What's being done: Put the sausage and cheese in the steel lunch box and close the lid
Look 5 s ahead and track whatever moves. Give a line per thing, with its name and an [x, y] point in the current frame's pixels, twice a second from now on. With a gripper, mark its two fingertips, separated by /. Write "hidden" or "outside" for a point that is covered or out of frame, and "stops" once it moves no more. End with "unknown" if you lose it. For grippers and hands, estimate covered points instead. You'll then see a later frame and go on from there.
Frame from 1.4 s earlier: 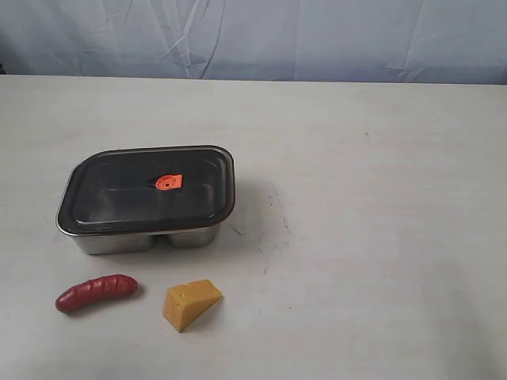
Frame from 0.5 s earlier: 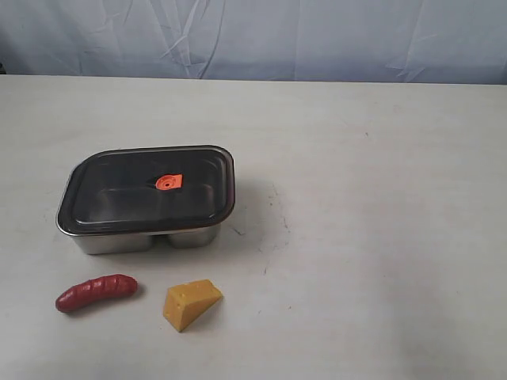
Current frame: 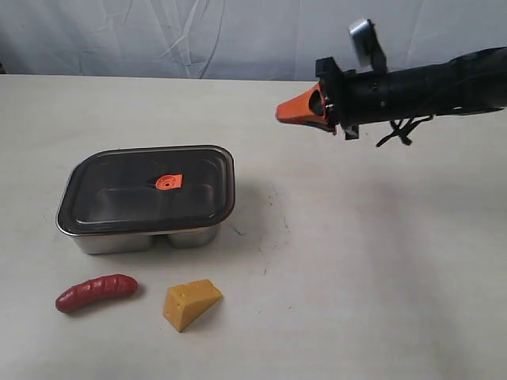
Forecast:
transparent lid with orange valve: [148, 189] [148, 189] [148, 189] [148, 189] [148, 189] [148, 189] [145, 190] [140, 189] [146, 186] [158, 114] [325, 96]
steel lunch box: [147, 199] [147, 199] [147, 199] [147, 199] [147, 199] [147, 199] [144, 199] [139, 200] [135, 204] stops
robot's right gripper: [274, 117]/[274, 117] [251, 121]/[265, 143] [231, 166]/[249, 185] [217, 172]/[237, 190] [214, 173]/[232, 193] [211, 176]/[230, 196] [204, 189]/[218, 202] [208, 195]/[215, 202] [209, 197]/[216, 203] [209, 120]/[216, 124] [358, 93]/[367, 84]

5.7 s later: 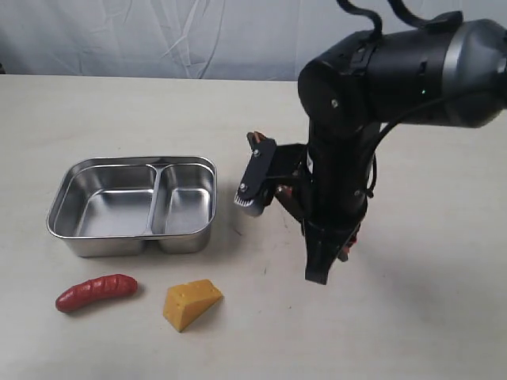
transparent lid with orange valve: [303, 195] [298, 209] [293, 224] [289, 236] stops
robot's left gripper: outside outside outside outside outside outside outside outside [62, 248]/[62, 248] [55, 292]/[76, 328] [62, 273]/[86, 307]
robot's right gripper: [326, 259]/[330, 244] [312, 279]/[316, 265] [314, 289]/[320, 264] [316, 247]/[320, 236] [249, 208]/[249, 208] [261, 231]/[261, 231] [277, 248]/[277, 248] [278, 216]/[278, 215] [279, 214]/[279, 214] [281, 220]/[281, 220] [281, 222]/[282, 222]

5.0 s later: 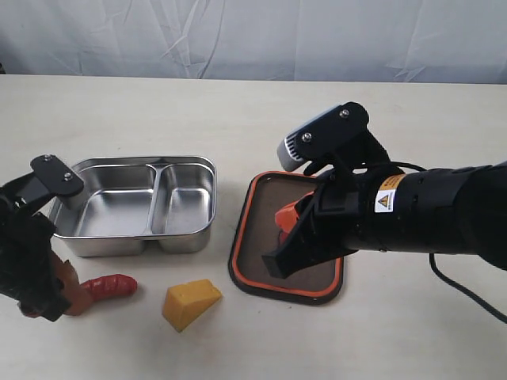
red sausage: [97, 291] [97, 294] [98, 304] [100, 315] [104, 300] [103, 169] [114, 187] [111, 202] hidden hidden [113, 202]
robot's left gripper: [62, 273]/[86, 307] [68, 281]/[93, 312] [93, 287]/[112, 322] [96, 312]/[107, 333] [100, 301]/[112, 322] [102, 168]/[120, 185] [103, 169]/[128, 188] [127, 218]/[152, 242] [172, 260]/[191, 297] [164, 274]/[187, 307] [172, 282]/[196, 311]
robot's right gripper: [281, 222]/[282, 222] [282, 223]/[282, 223] [282, 224]/[283, 224] [285, 234]/[285, 233] [288, 241]/[288, 241] [288, 241]/[288, 241] [288, 241]/[288, 241] [289, 242]/[289, 242] [294, 234]/[294, 234] stops

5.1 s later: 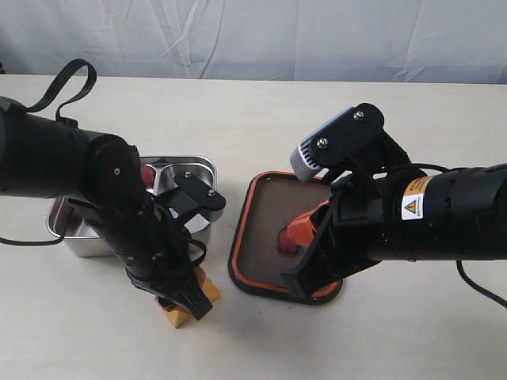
transparent lid with orange valve: [289, 236] [289, 236] [289, 236] [289, 236] [289, 236] [289, 236] [289, 236] [290, 237] [296, 240] [302, 243] [310, 228]
yellow cheese wedge: [189, 302] [187, 304] [181, 247] [174, 177] [183, 194] [188, 216] stops
robot's left gripper: [175, 283]/[197, 309] [173, 292]/[192, 315] [181, 231]/[201, 255] [155, 171]/[177, 192] [162, 172]/[188, 196] [160, 181]/[165, 186] [139, 179]/[139, 179] [113, 206]/[113, 207] [113, 204]/[114, 204] [114, 203]/[114, 203] [116, 204]/[121, 207]
robot's right gripper: [294, 234]/[295, 234] [294, 234]/[295, 234] [298, 223]/[298, 223] [304, 205]/[305, 205] [305, 205]/[305, 205] [355, 172]/[356, 172] [387, 152]/[424, 145] [343, 163]/[373, 155] [324, 190]/[352, 183] [326, 198]/[343, 194] [340, 202]/[348, 199]

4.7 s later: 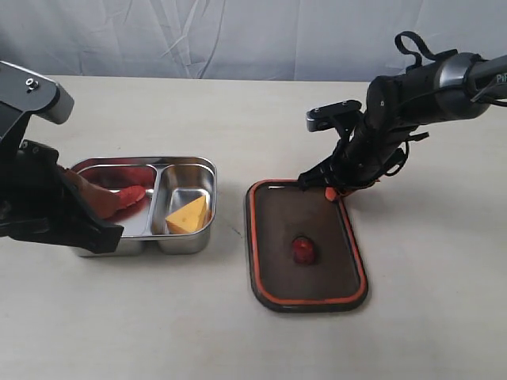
transparent lid with orange valve: [304, 244] [314, 218] [302, 174] [273, 148] [249, 144] [227, 140] [208, 131] [185, 95] [136, 120] [141, 158] [133, 186]
robot's left gripper: [114, 203]/[114, 203] [115, 194]/[145, 206] [141, 154]/[182, 149] [167, 147]/[205, 140] [169, 144]/[207, 137] [181, 141]/[197, 137] [166, 134]/[179, 136] [140, 96]/[153, 108] [89, 105]/[92, 123] [113, 157]/[111, 173] [105, 174]/[103, 189]
robot's right gripper: [331, 197]/[340, 195] [341, 181]/[350, 178] [344, 110]/[354, 107] [311, 91]/[321, 91] [284, 87]/[293, 87] [272, 85]/[281, 86] [273, 86]/[277, 86] [288, 41]/[319, 39] [344, 15]/[381, 14] [341, 71]/[376, 68] [341, 75]/[376, 72]

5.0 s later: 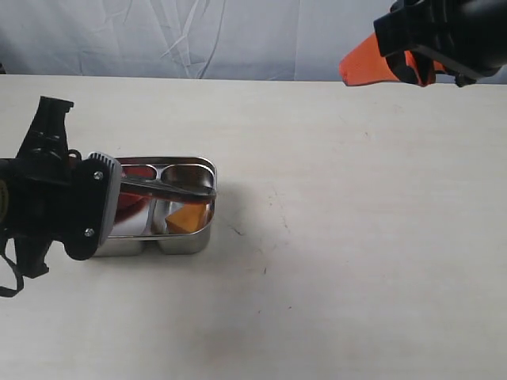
transparent lid with orange valve: [133, 186] [138, 186] [142, 186] [144, 188] [145, 191] [145, 192] [145, 192] [142, 194] [136, 197] stops
yellow cheese wedge: [188, 216] [190, 212] [192, 208] [193, 207] [193, 206] [193, 206] [193, 206] [192, 208] [191, 215] stops
robot's left gripper: [105, 174]/[103, 189] [105, 187]/[103, 202] [114, 202]/[113, 218] [116, 205]/[116, 221] [126, 216]/[125, 237] [130, 221]/[127, 246] [130, 221]/[127, 249] [125, 221]/[121, 251] [112, 219]/[109, 252] [101, 198]/[99, 244] [36, 220]/[37, 224]
robot's right gripper: [341, 75]/[376, 72] [337, 73]/[372, 71] [336, 76]/[370, 72] [332, 83]/[366, 80] [331, 87]/[365, 84] [331, 90]/[365, 86] [330, 93]/[364, 89] stops

